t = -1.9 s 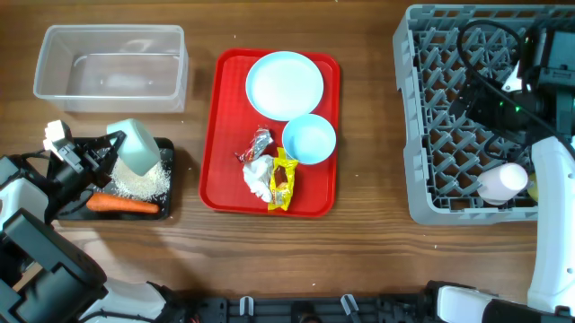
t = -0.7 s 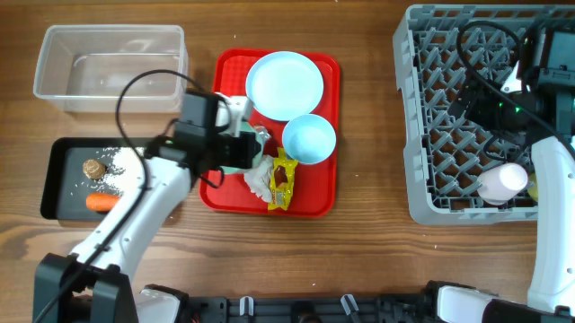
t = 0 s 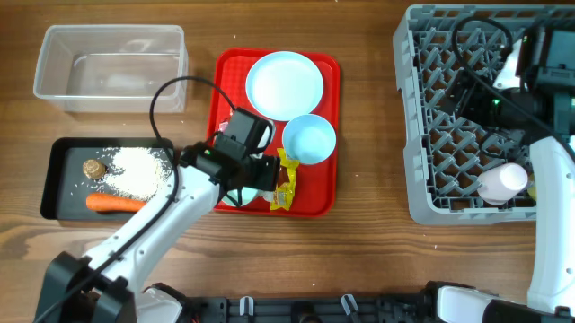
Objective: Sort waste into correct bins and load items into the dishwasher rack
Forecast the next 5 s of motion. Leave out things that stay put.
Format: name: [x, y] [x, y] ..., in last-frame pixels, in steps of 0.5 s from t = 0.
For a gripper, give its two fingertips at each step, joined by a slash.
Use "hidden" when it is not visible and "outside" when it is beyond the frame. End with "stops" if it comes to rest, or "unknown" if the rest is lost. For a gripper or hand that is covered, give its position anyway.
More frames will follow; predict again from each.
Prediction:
pale green bowl: [239, 183] [239, 177] [239, 177] [271, 109] hidden [472, 27] [435, 44] [430, 42] [428, 41] [428, 41] hidden
light blue bowl: [309, 139] [309, 139] hidden [309, 139] [309, 139] [309, 139] [309, 139] [309, 139] [309, 139] [306, 141] [349, 124]
red foil wrapper: [230, 131] [229, 129] [229, 131] [230, 130] [231, 131] [231, 138] [229, 138] stops
robot's left gripper: [252, 168]/[277, 173] [140, 152]/[179, 126] [131, 156]/[168, 128] stops
robot's right gripper: [443, 97]/[491, 117] [257, 161]/[297, 147] [250, 163]/[267, 155] [267, 132]/[267, 132] outside [477, 12]/[478, 12] [424, 36]/[457, 12] [351, 83]/[391, 59] [323, 133]/[343, 131] [331, 142]/[332, 142] [380, 80]/[380, 80]

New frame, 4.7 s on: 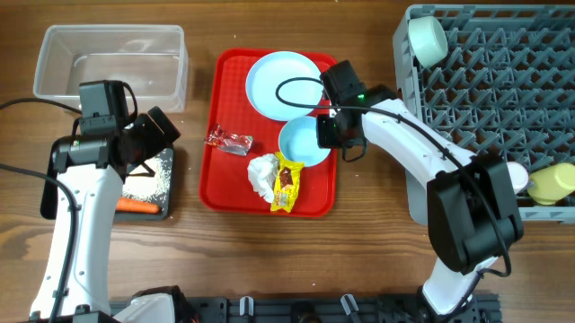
light blue bowl: [305, 142] [379, 112] [454, 82] [473, 75] [455, 82] [438, 90] stops
red foil wrapper: [229, 141] [229, 144] [229, 147] [229, 149] [228, 151] [227, 154] [227, 154] [227, 153] hidden [230, 154] hidden
robot's left gripper: [131, 157]/[169, 128] [131, 157]/[169, 128] [131, 157]/[169, 128] [131, 157]/[169, 128] [131, 157]/[169, 128] [131, 157]/[169, 128] [133, 153]/[170, 125] [223, 152]/[252, 142] [235, 157]/[235, 157] [232, 141]/[232, 141] [129, 64]/[129, 64]
robot's right gripper: [331, 139]/[331, 139] [443, 63]/[443, 63] [510, 63]/[511, 63] [489, 51]/[489, 51] [461, 60]/[461, 59] [433, 61]/[465, 39] [306, 90]/[350, 66] [375, 81]/[420, 79] [375, 83]/[420, 81] stops

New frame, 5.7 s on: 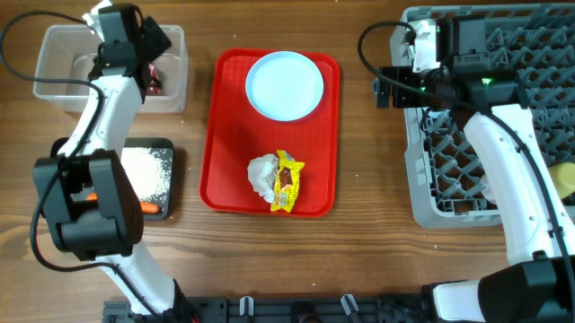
light blue plate: [285, 86] [285, 86] [285, 86] [285, 86] [285, 86] [285, 86] [285, 86] [285, 86] [285, 86] [285, 87] [327, 66]
red foil wrapper: [146, 78] [147, 77] [147, 76] hidden [137, 74] [137, 74] hidden hidden [133, 66] stops
crumpled white napkin: [262, 176] [266, 181] [234, 136] [182, 64] [159, 78] stops
yellow snack wrapper: [287, 182] [293, 180] [298, 180] [299, 181] [299, 181] [302, 186] [215, 111] hidden hidden [137, 90] [137, 90]
robot's left gripper: [118, 54]/[153, 30] [254, 152]/[292, 160] [264, 141]/[264, 141] [133, 50]/[151, 39] [246, 131]/[287, 136] [299, 177]/[304, 179] [231, 99]/[231, 99] [109, 78]/[143, 52] [197, 136]/[238, 118] [205, 145]/[248, 129] [205, 145]/[248, 129]
robot's right gripper: [374, 86]/[420, 84] [374, 88]/[420, 87] [374, 91]/[420, 89] [374, 90]/[420, 88] [374, 91]/[420, 90] [375, 93]/[420, 91] [375, 93]/[420, 91] [373, 89]/[418, 88] [307, 80]/[337, 78] [311, 88]/[325, 88] [342, 57]/[342, 57]

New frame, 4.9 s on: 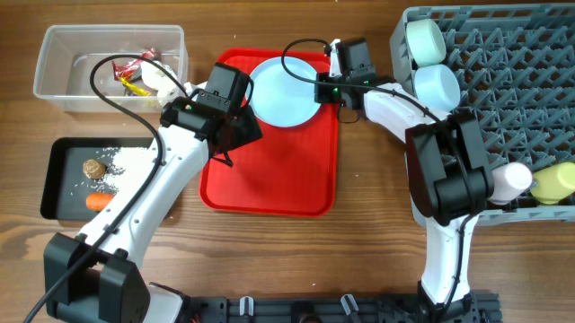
light blue plate: [285, 92] [435, 12] [511, 51] [491, 83] hidden [493, 84] stops
robot's left gripper: [205, 145]/[248, 129] [205, 145]/[247, 129] [205, 145]/[247, 129] [205, 145]/[247, 129] [205, 146]/[247, 129] [205, 146]/[247, 129] [205, 146]/[247, 129] [205, 146]/[247, 130] [205, 146]/[247, 130] [206, 114]/[250, 101] [148, 160]/[193, 155]
robot's right gripper: [320, 85]/[320, 85] outside [559, 30]/[560, 30] [508, 49]/[562, 29] [447, 20]/outside [511, 132]/[497, 90] [414, 164]/[462, 123] [374, 177]/[422, 158] [396, 171]/[447, 159] stops

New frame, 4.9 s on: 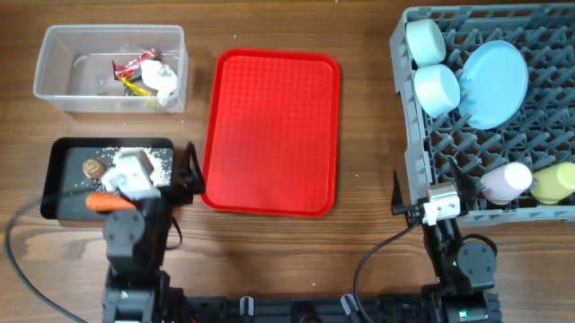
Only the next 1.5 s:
robot's left gripper: [145, 150]/[190, 143] [148, 172]/[195, 171] [151, 179]/[197, 177] [151, 179]/[197, 177]

